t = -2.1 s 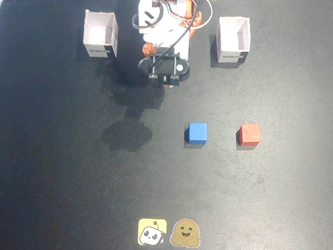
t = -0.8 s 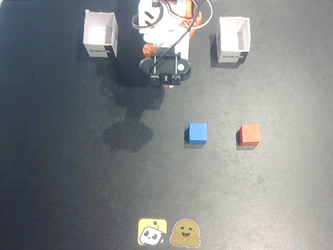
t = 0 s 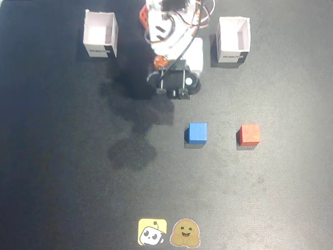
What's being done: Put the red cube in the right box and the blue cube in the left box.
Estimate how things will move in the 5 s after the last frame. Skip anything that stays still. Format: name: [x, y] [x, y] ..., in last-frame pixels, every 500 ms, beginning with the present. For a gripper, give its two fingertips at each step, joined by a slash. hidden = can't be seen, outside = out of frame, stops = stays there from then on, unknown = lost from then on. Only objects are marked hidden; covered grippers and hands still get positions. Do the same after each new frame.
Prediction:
gripper: [184, 97]/[181, 97] [202, 111]/[194, 110] [218, 118]/[203, 118] [233, 117]/[218, 118] [243, 120]/[228, 120] [259, 119]/[244, 120] [260, 121]/[241, 122] [261, 129]/[238, 131] [261, 135]/[238, 136] [261, 137]/[238, 138] [261, 137]/[246, 137]

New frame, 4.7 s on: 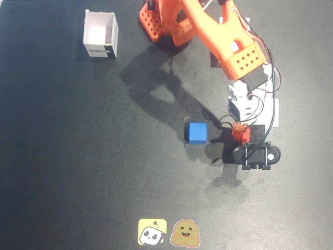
red cube: [251, 135] [250, 134] [217, 124] [184, 115] [151, 106] [131, 81] [110, 57] [94, 36] [95, 28] [94, 25] [95, 25]
gripper: [262, 138]/[241, 138] [260, 136]/[245, 136] [240, 133]/[225, 132] [212, 131]/[196, 129] [162, 114]/[147, 109] [116, 91]/[102, 84] [104, 65]/[92, 55] [98, 44]/[89, 32] [96, 35]/[89, 23] [95, 33]/[88, 20] [97, 35]/[91, 22]

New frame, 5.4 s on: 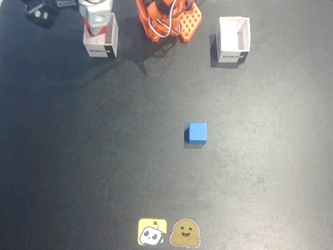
red cube: [96, 24] [94, 21] [98, 31] [100, 35] stops
gripper: [96, 33]/[92, 20] [94, 29]/[90, 15] [93, 29]/[91, 20] [101, 48]/[100, 48] [140, 80]/[140, 80] [173, 90]/[173, 90] [182, 91]/[182, 91] [200, 102]/[200, 102] [203, 114]/[195, 114] [207, 126]/[187, 126] [208, 133]/[188, 133]

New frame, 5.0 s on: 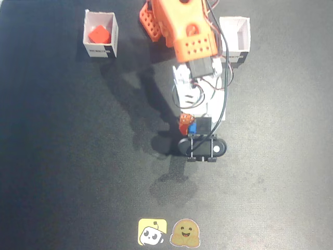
blue cube: [198, 133] [200, 134] [200, 127] [201, 104] [213, 77] [236, 52] [240, 32] [244, 26] [247, 26] [242, 34] [232, 44]
gripper: [208, 133]/[188, 133] [210, 140]/[195, 140] [209, 137]/[195, 136] [206, 113]/[191, 113] [218, 83]/[203, 84] [241, 57]/[228, 63] [246, 35]/[233, 43] [247, 28]/[236, 37] [252, 30]/[242, 40] [253, 30]/[242, 41] [250, 28]/[248, 29]

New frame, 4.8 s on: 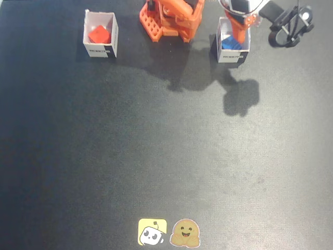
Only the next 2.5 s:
gripper: [253, 29]/[241, 40] [252, 38]/[252, 38] [207, 75]/[207, 75] [172, 80]/[172, 80] [167, 86]/[167, 86] [168, 86]/[168, 86]

